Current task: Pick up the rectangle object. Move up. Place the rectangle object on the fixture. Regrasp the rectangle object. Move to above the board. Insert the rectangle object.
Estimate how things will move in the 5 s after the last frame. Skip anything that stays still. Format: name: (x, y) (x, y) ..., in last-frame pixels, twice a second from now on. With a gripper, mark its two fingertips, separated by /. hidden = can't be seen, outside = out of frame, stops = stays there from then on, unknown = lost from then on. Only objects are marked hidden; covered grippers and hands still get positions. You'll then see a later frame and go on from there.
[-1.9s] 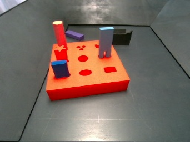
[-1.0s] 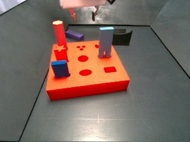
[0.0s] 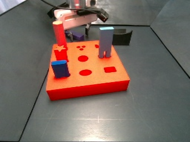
purple rectangular block: (75, 35) (76, 35) (77, 35) (78, 33) (77, 27) (77, 17) (76, 6) (81, 5) (91, 8) (102, 12) (113, 7)
gripper: (87, 36)/(73, 40) (83, 37)/(77, 39) (83, 36)/(77, 38) (84, 36)/(78, 38) (84, 29)/(77, 31) (84, 20)/(77, 22) (83, 8)/(76, 9) (85, 4)/(77, 6) (97, 11)/(88, 13) (109, 17)/(100, 18) (121, 11)/(111, 13)

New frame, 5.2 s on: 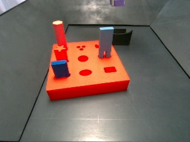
purple rectangular block: (117, 2) (119, 2) (119, 5) (118, 15) (118, 28) (117, 34) stops
gripper: (123, 5)/(114, 7) (126, 4)/(117, 4) (126, 4)/(116, 4) (124, 16)/(115, 16) (123, 31)/(115, 30) (123, 34)/(115, 33) (129, 29)/(111, 29) (132, 16)/(113, 16) (136, 4)/(115, 3) (137, 2)/outside (135, 2)/outside

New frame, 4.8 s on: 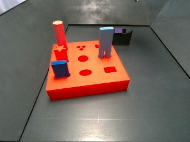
purple rectangular block: (117, 34) (117, 34) (117, 34) (117, 34) (117, 34) (117, 34) (117, 34) (117, 34) (117, 34) (117, 26) (117, 14)
gripper: (136, 2)/outside (135, 1)/outside outside outside outside (128, 11)/(109, 11) (126, 24)/(108, 24) (125, 32)/(109, 32) (121, 33)/(111, 33) (121, 28)/(113, 28) (121, 16)/(112, 16)

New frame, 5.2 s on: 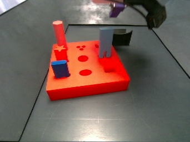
purple rectangular block: (117, 9) hidden hidden hidden hidden hidden hidden (114, 37) (113, 46) (112, 57) (113, 63)
gripper: (122, 11)/(112, 11) outside outside outside outside outside (126, 1)/(109, 0) (121, 30)/(107, 32) (118, 49)/(105, 51) (118, 54)/(106, 56) (118, 64)/(106, 66)

